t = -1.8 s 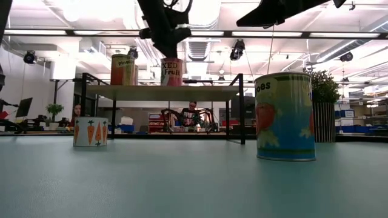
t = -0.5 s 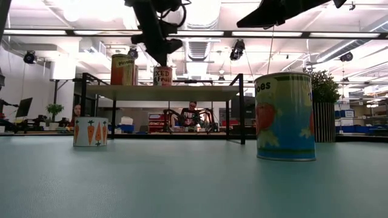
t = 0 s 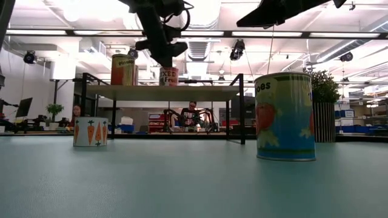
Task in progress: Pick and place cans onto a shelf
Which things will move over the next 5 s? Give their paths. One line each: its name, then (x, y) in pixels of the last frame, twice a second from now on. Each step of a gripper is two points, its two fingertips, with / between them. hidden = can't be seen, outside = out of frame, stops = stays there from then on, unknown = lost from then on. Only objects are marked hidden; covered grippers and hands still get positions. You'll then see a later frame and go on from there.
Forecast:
robot's left gripper: (171, 72)/(171, 72) (172, 63)/(172, 63) (165, 4)/(165, 4) outside outside outside outside stops
robot's right gripper: (238, 23)/(238, 23) (238, 23)/(238, 23) (238, 23)/(238, 23) (234, 28)/(234, 28) (248, 21)/(248, 21) (281, 43)/(281, 43) (297, 19)/(296, 19) (298, 27)/(296, 29) (312, 59)/(291, 70) (321, 57)/(293, 75) (329, 63)/(298, 80)

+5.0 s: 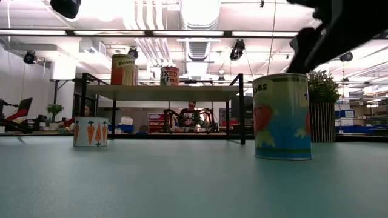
blue and yellow tomato can: (282, 117) (281, 116) (276, 114) (272, 103) (256, 90) (204, 40) (195, 44) (211, 93) (310, 97) (343, 104) (343, 106)
robot's right gripper: (329, 63)/(298, 80) (321, 74)/(293, 89) (307, 77)/(290, 88) (289, 60)/(276, 72) (276, 53)/(266, 65) (212, 7)/(214, 19) (190, 17)/(197, 27) (180, 38)/(183, 43) (264, 8)/(248, 28) outside outside

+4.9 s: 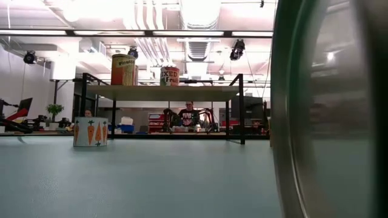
blue and yellow tomato can: (343, 106) (343, 106) (343, 106) (343, 106) (343, 111) (342, 127) (324, 130) (295, 131) (269, 110) (201, 35) (176, 26)
robot's right gripper: outside outside outside outside outside outside (340, 36)/(320, 47) (306, 119)/(286, 111) (284, 137)/(269, 131) (197, 19)/(192, 34) (171, 8)/(179, 19)

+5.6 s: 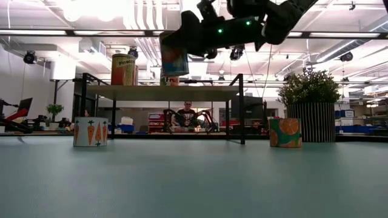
blue and yellow tomato can: (173, 54) (166, 62) (163, 65) stops
robot's right gripper: (166, 41)/(175, 48) (154, 49)/(166, 55) (154, 56)/(168, 62) (155, 55)/(169, 61) (156, 45)/(170, 53) (167, 13)/(177, 23) (182, 31)/(189, 36) (194, 57)/(194, 57) (189, 73)/(189, 72) (180, 67)/(180, 67) (178, 64)/(178, 64)

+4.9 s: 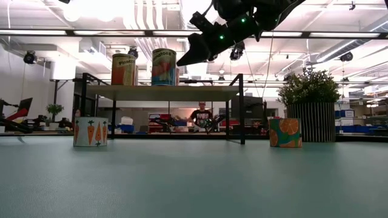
blue and yellow tomato can: (164, 67) (163, 67) (159, 67) (158, 67) (152, 68) (145, 68) (141, 67) (138, 67) (135, 67) (131, 66) (125, 65)
robot's right gripper: (178, 64)/(178, 64) (177, 64)/(177, 64) (172, 62)/(172, 62) (174, 62)/(174, 62) (159, 65)/(159, 65) (161, 62)/(161, 62) (155, 60)/(155, 60) (150, 59)/(150, 59) (152, 58)/(152, 58) (150, 62)/(150, 62) (142, 64)/(142, 64)

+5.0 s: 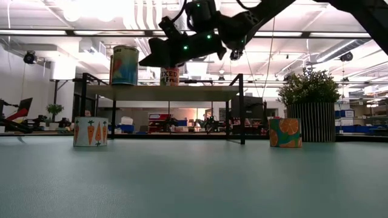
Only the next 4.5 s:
blue and yellow tomato can: (125, 65) (118, 65) (115, 65) (113, 65) stops
robot's left gripper: outside outside outside outside outside outside outside outside (130, 26)/(130, 26) (126, 49)/(126, 49)
robot's right gripper: (142, 64)/(142, 64) (135, 64)/(135, 64) (132, 62)/(132, 62) (130, 62)/(130, 62) (128, 62)/(128, 62) (136, 62)/(137, 62) (160, 55)/(160, 55) (191, 23)/(191, 23) (202, 11)/(202, 11) (202, 14)/(202, 14)

